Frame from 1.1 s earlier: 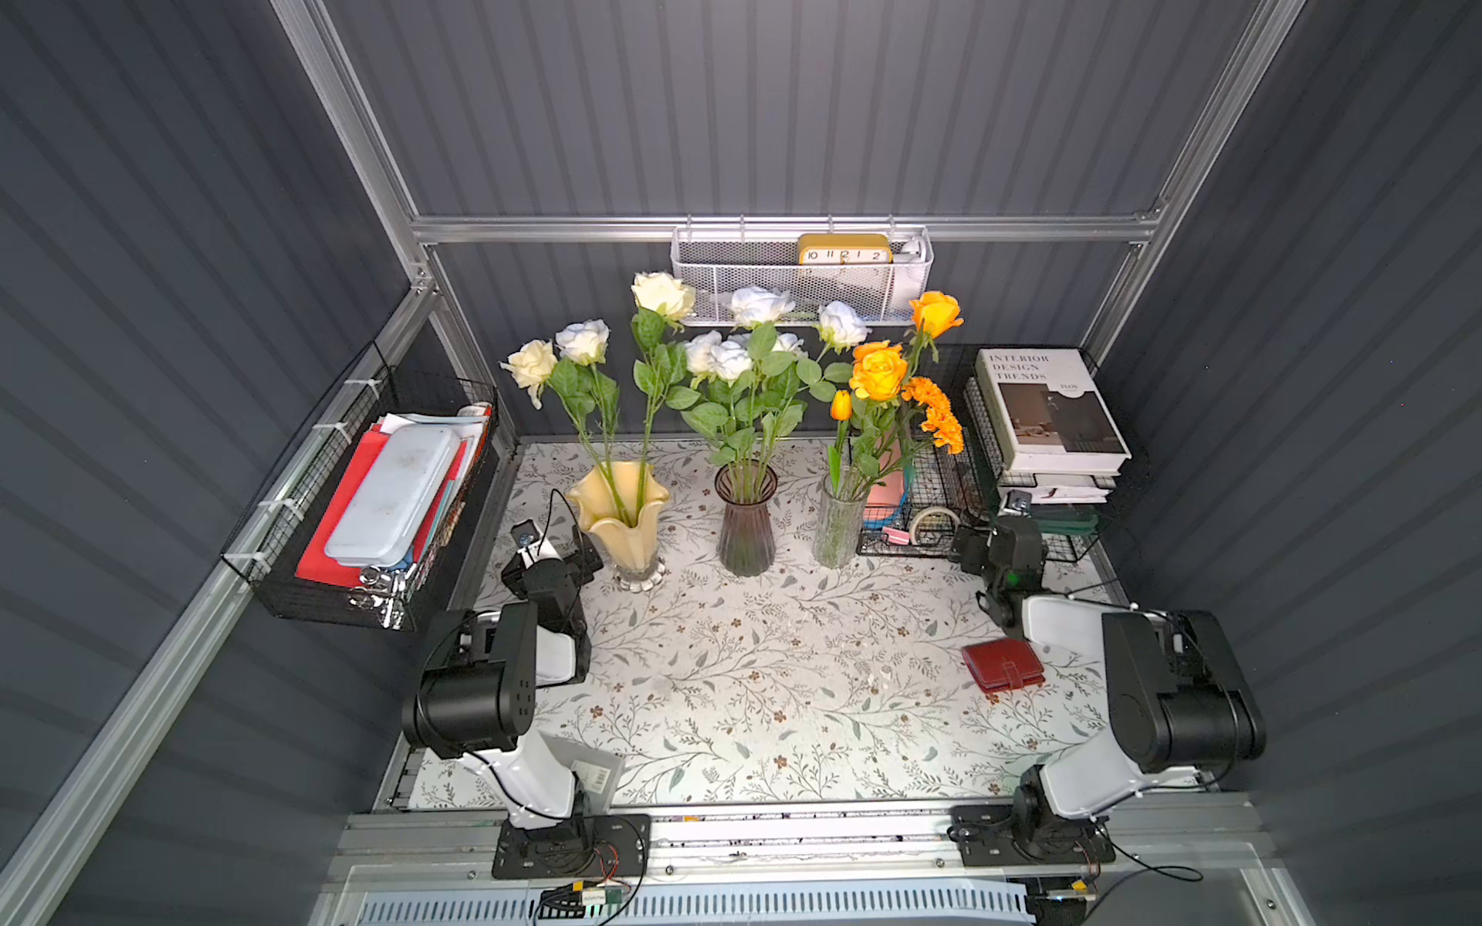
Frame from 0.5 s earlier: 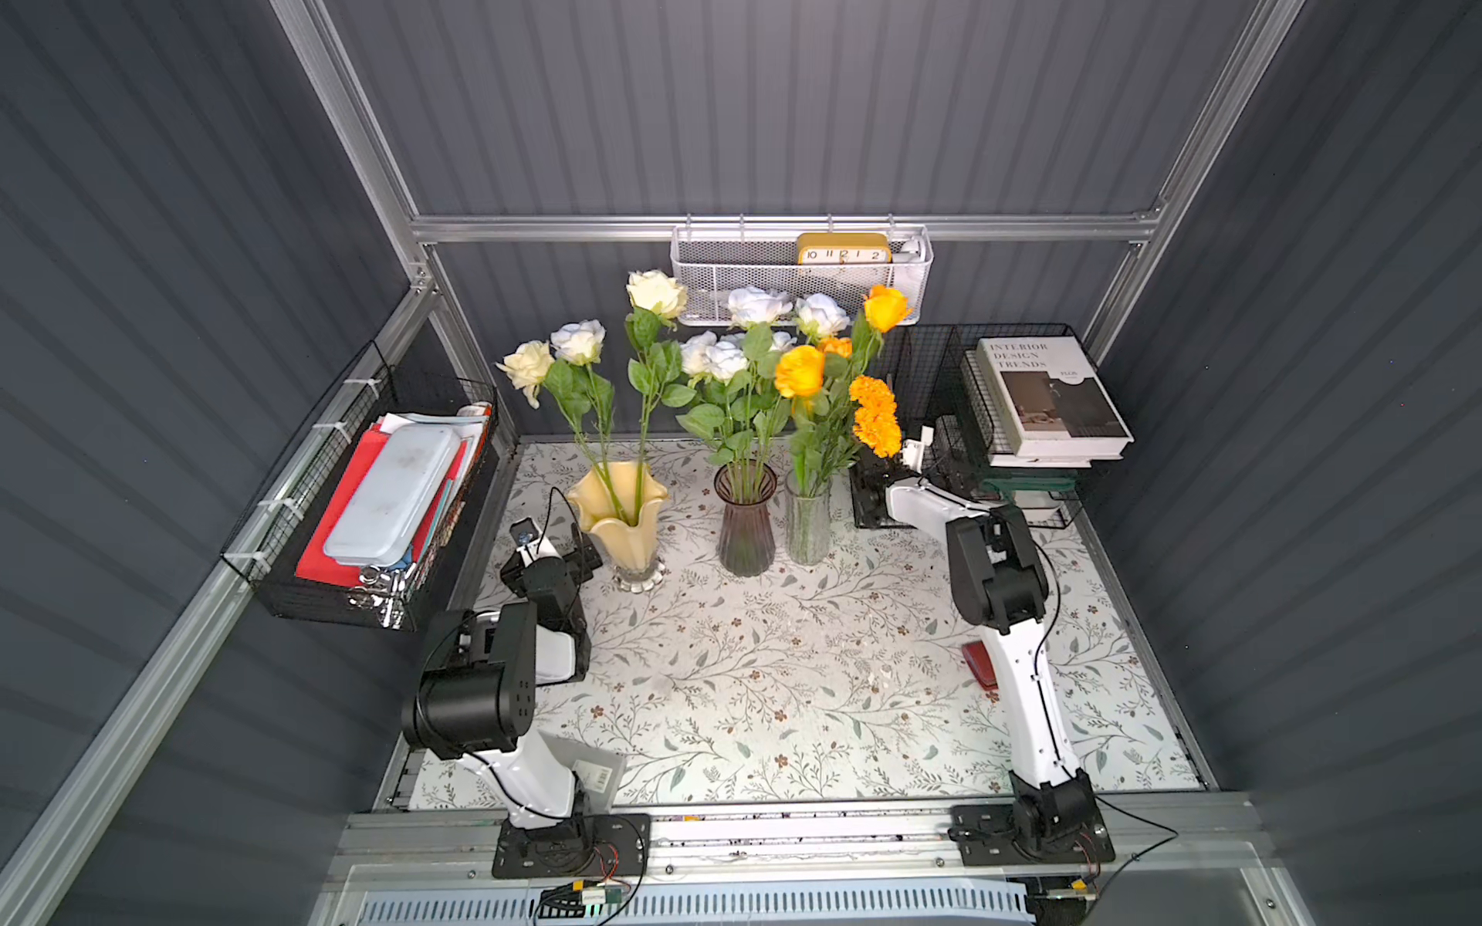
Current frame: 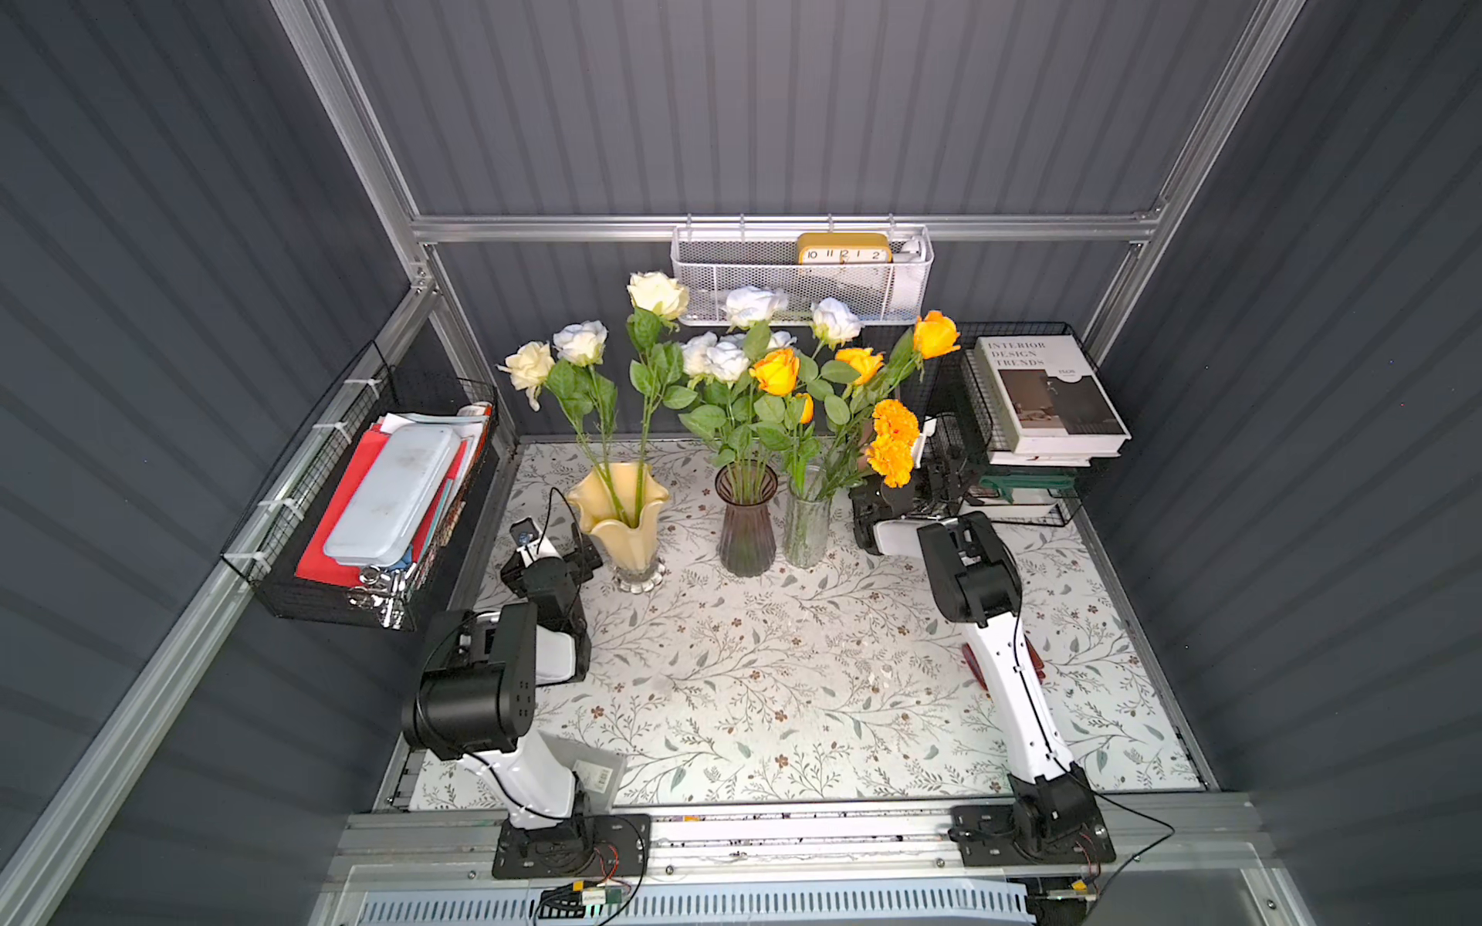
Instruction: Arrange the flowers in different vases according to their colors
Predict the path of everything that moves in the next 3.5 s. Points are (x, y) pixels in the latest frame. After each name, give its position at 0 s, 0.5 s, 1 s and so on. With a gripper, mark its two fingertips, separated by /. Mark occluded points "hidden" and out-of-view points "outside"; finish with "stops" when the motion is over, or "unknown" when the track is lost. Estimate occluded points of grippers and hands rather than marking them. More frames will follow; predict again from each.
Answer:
black wire desk organizer: (959, 447) (961, 451) (970, 479) stops
robot's right gripper: (944, 469)/(972, 468) (948, 485)/(977, 479) (951, 541)/(993, 530) (908, 569)/(960, 553) (994, 532)/(1059, 544) (966, 581)/(1020, 592) (970, 549)/(1025, 561) (969, 550)/(1024, 562)

